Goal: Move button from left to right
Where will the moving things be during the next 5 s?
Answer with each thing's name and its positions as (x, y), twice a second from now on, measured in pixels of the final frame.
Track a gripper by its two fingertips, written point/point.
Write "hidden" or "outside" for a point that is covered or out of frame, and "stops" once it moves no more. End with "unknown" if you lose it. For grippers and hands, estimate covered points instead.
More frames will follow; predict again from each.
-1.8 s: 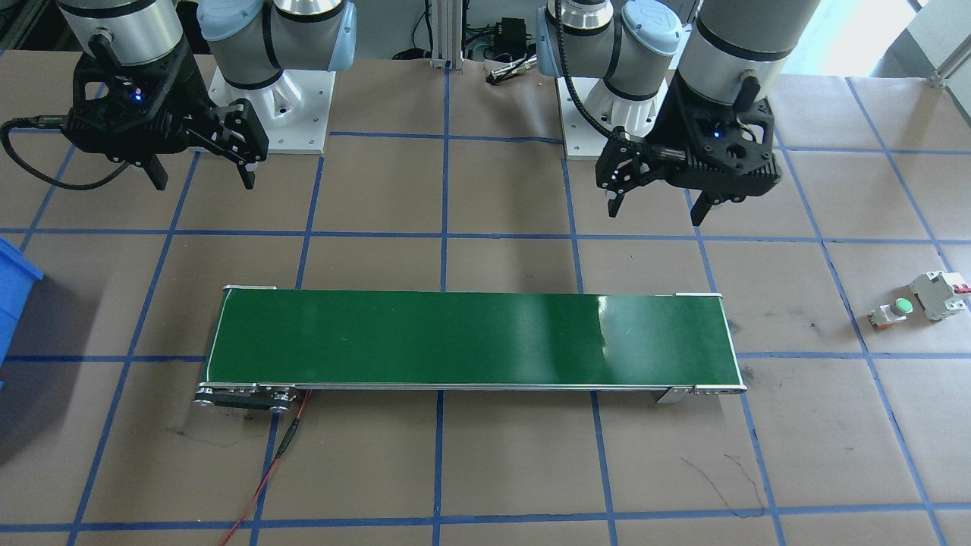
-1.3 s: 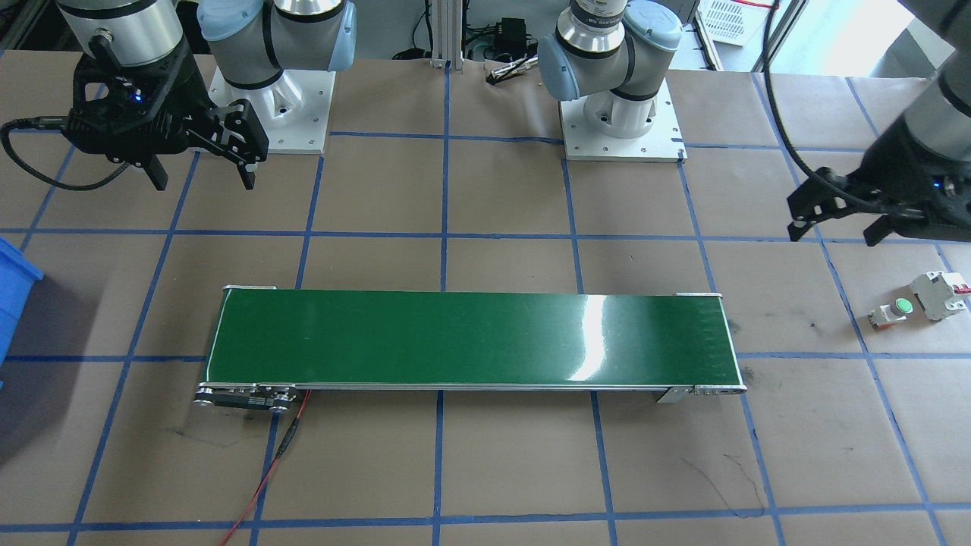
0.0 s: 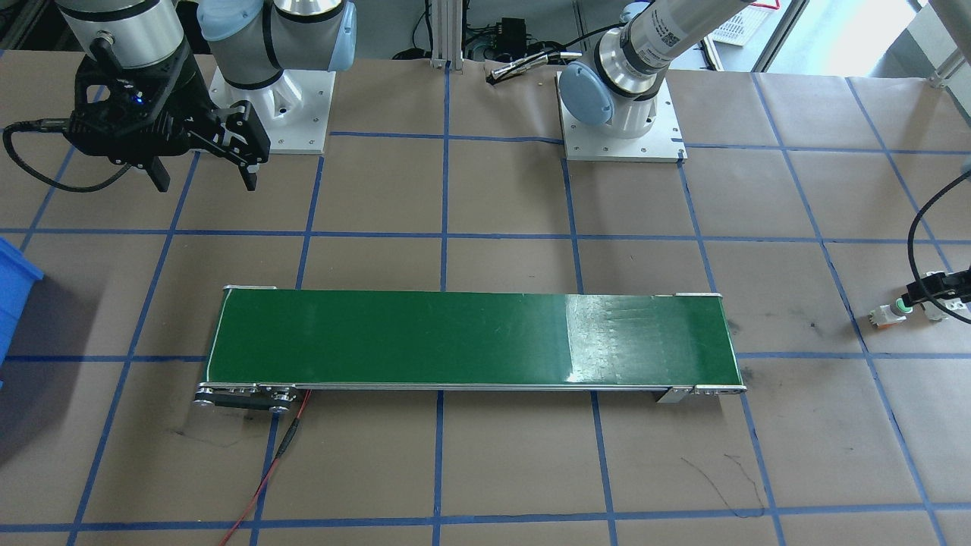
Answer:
green push button with white and orange body: (891, 312) (891, 312) (891, 312) (891, 312) (893, 309) (898, 300) (867, 297) (817, 309) (758, 330) (726, 342) (700, 344)
right gripper: (906, 303)/(968, 312) (888, 306)/(951, 318) (871, 308)/(934, 323) (871, 313)/(931, 326) (875, 311)/(931, 323) (881, 298)/(934, 312) (850, 293)/(906, 306) (802, 305)/(855, 318) (744, 326)/(793, 340) (714, 334)/(761, 354) (689, 322)/(743, 350)

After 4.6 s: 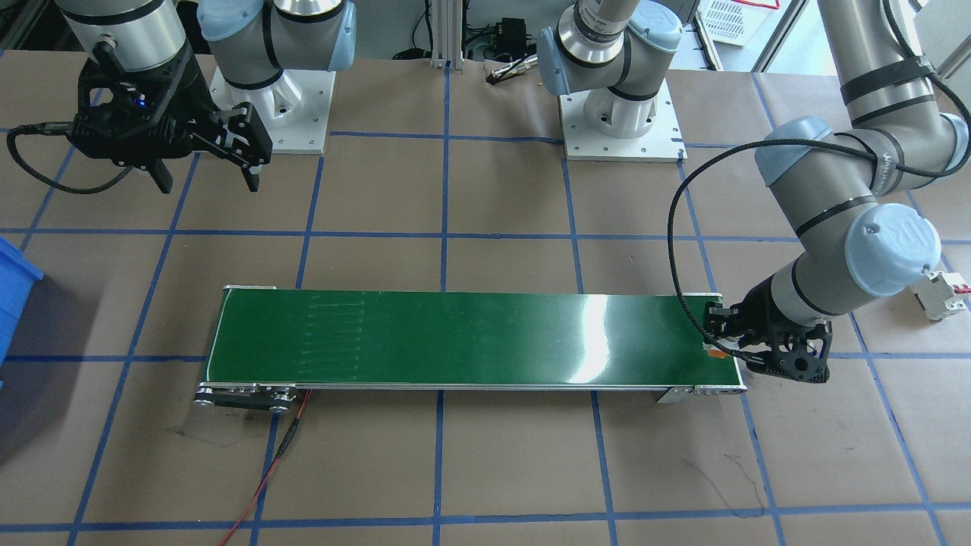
green push button with white and orange body: (721, 344) (691, 344) (657, 344) (620, 343) (582, 343) (545, 343) (508, 343) (471, 343) (433, 343) (395, 343) (357, 344)
left gripper: (167, 193)/(255, 191) (166, 193)/(254, 191) (169, 202)/(257, 200) (176, 220)/(263, 217) (226, 271)/(307, 264) (280, 324)/(357, 312) (306, 333)/(388, 321) (332, 343)/(419, 331) (350, 352)/(440, 339) (332, 361)/(414, 345) (313, 371)/(387, 351)
right gripper: (709, 335)/(756, 356) (681, 317)/(738, 347) (673, 268)/(744, 291) (683, 192)/(771, 195) (689, 167)/(775, 161) (695, 152)/(775, 142) (695, 142)/(776, 132) (696, 131)/(776, 123) stops

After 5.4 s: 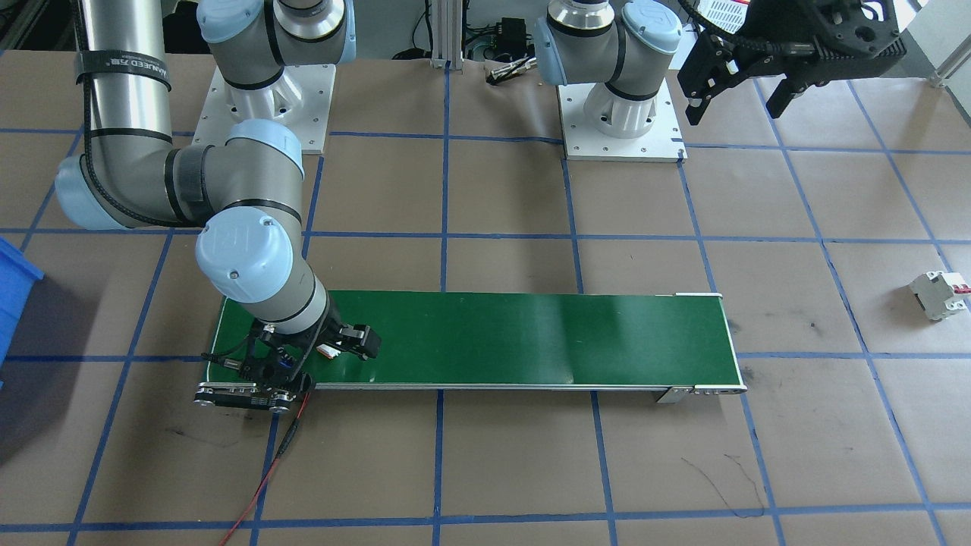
green push button with white and orange body: (328, 344) (274, 344) (223, 343) hidden hidden hidden hidden hidden hidden hidden hidden
left gripper: (299, 378)/(367, 355) (242, 381)/(299, 352) (188, 384)/(234, 349) outside outside outside outside outside outside outside (174, 153)/(270, 153)
right gripper: (693, 124)/(774, 117) (684, 138)/(764, 133) (675, 151)/(754, 149) (671, 169)/(748, 167) (667, 187)/(743, 185) (662, 177)/(737, 176) (662, 164)/(737, 164) (662, 152)/(739, 152) (663, 140)/(740, 140) (669, 130)/(748, 129) (675, 120)/(756, 117)

